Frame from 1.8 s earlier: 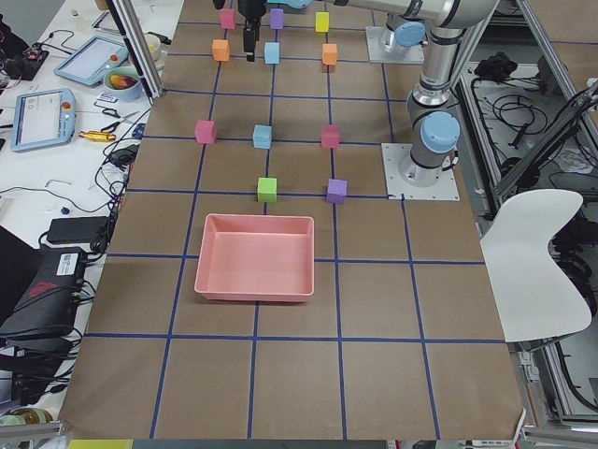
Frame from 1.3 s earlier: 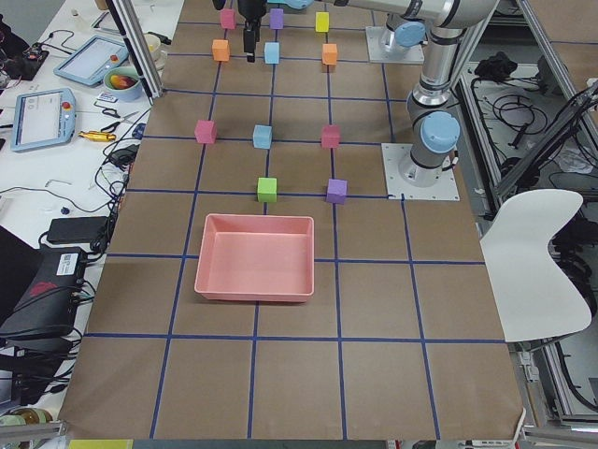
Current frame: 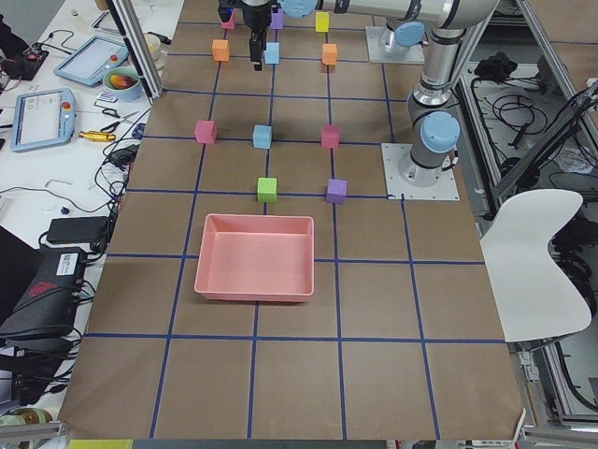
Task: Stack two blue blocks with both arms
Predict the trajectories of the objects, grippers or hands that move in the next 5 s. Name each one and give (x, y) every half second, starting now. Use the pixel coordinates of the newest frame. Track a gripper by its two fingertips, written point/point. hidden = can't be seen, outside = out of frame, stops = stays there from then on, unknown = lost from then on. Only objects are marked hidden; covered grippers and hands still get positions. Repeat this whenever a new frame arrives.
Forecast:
light blue block: (263, 137) (263, 137) (263, 137) (263, 137) (262, 136) (260, 135) (257, 134) (254, 133) (243, 128) (233, 120) (225, 112)
light blue block: (272, 52) (272, 52) hidden hidden (272, 52) hidden hidden hidden hidden hidden (233, 87)
robot's left gripper: (259, 72)/(263, 53) (264, 93)/(267, 74) (259, 122)/(261, 104) (260, 138)/(263, 120) (260, 144)/(263, 126) (260, 143)/(262, 133) (258, 140)/(259, 131) (252, 137)/(253, 127) (242, 131)/(243, 122) (231, 122)/(233, 113) (223, 116)/(225, 107)
robot's right gripper: (275, 16)/(277, 4) (265, 40)/(267, 27) (270, 52)/(272, 40) (271, 59)/(273, 47) (271, 60)/(272, 51) (259, 50)/(261, 42) (234, 61)/(238, 55) (229, 84)/(233, 77) (231, 90)/(234, 83) (232, 93)/(235, 84) (229, 89)/(235, 77)

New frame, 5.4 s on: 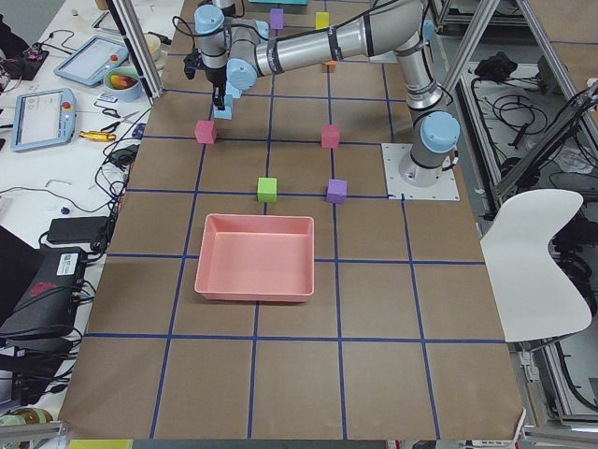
light blue block: (222, 107) (224, 90) (226, 78) (228, 76) stops
robot's left gripper: (222, 110)/(223, 101) (221, 91)/(222, 82) (225, 80)/(226, 71) (230, 78)/(230, 70) (231, 77)/(231, 69) (231, 78)/(232, 70) (229, 79)/(230, 70) (229, 82)/(231, 67) (226, 75)/(229, 58) (233, 73)/(239, 57) (264, 65)/(268, 48)
robot's right gripper: (230, 58)/(235, 45) (245, 12)/(247, 1) outside (274, 2)/outside outside outside outside stops

